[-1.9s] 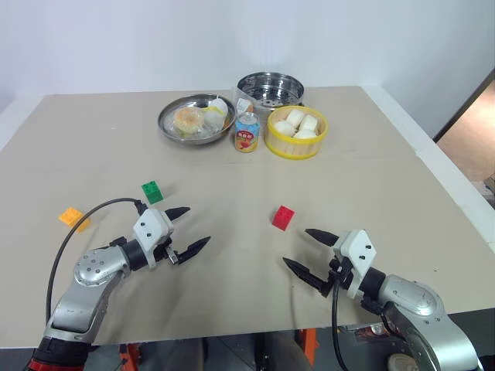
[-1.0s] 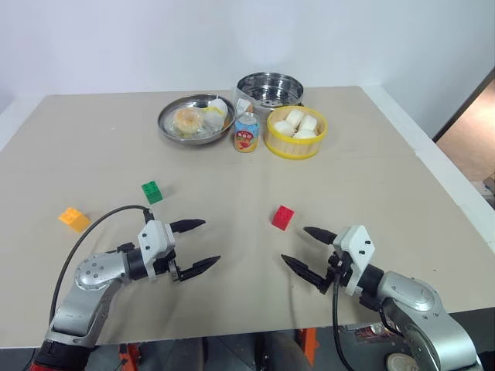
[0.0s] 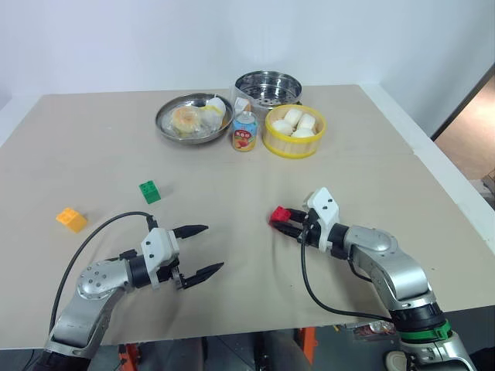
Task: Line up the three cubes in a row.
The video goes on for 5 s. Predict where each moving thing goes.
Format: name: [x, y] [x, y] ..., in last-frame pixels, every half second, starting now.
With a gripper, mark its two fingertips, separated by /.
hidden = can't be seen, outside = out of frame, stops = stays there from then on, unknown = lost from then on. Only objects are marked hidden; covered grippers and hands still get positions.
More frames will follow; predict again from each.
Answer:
red cube: [280, 217] [251, 223] [250, 238] stops
green cube: [150, 192] [146, 192] [146, 192] [146, 192] [145, 193] [145, 193] [145, 193] [145, 193] [147, 191] [157, 193] [206, 233]
left gripper: [209, 227]/[224, 263] [207, 230]/[223, 265] [201, 232]/[217, 267] [191, 227]/[210, 259] [142, 197]/[174, 211] [128, 191]/[162, 197] [126, 192]/[159, 193] [125, 192]/[159, 191] [135, 189]/[157, 188] [147, 191]/[166, 193] [201, 225]/[210, 240]
right gripper: [282, 209]/[269, 223] [250, 212]/[245, 232] [247, 227]/[245, 248] [242, 210]/[241, 242] [220, 185]/[210, 223] [217, 178]/[205, 217] [220, 177]/[207, 215] [224, 176]/[210, 213] [226, 173]/[212, 210] [228, 173]/[214, 209] [239, 189]/[229, 227]

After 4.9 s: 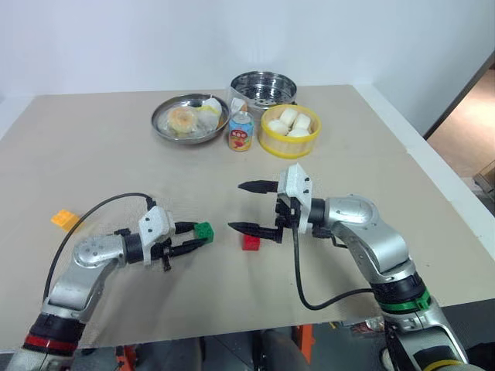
green cube: [203, 233] [214, 233] [214, 237] [210, 237] [205, 236] stops
yellow cube: [67, 223] [63, 223] [63, 223] [61, 225] [59, 226] [60, 225] [60, 225] [62, 223] [67, 217] [72, 211] [139, 211]
left gripper: [199, 225]/[208, 240] [212, 223]/[217, 240] [212, 226]/[217, 244] [184, 213]/[197, 234] [156, 200]/[178, 225] [107, 204]/[139, 214] [55, 218]/[92, 209] [37, 222]/[73, 206] [50, 215]/[77, 205] [62, 208]/[81, 204] [136, 204]/[149, 213]
right gripper: [237, 186]/[227, 224] [245, 199]/[237, 237] [245, 202]/[237, 240] [243, 199]/[235, 238] [240, 197]/[233, 235] [237, 196]/[231, 234] [235, 196]/[231, 234] [235, 193]/[230, 230] [236, 189]/[230, 227] [237, 186]/[230, 223] [242, 184]/[234, 221]

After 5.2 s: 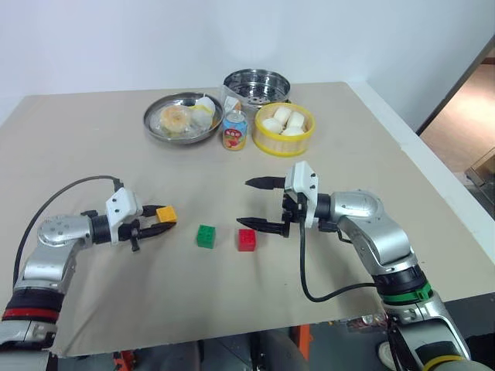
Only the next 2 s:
yellow cube: [166, 216] [169, 236] [169, 237] [165, 238] [162, 238]
left gripper: [166, 207]/[176, 223] [173, 226]/[179, 244] [172, 227]/[178, 246] [168, 224]/[171, 252] [162, 220]/[162, 257]
right gripper: [244, 183]/[236, 220] [251, 186]/[242, 223] [254, 194]/[247, 230] stops

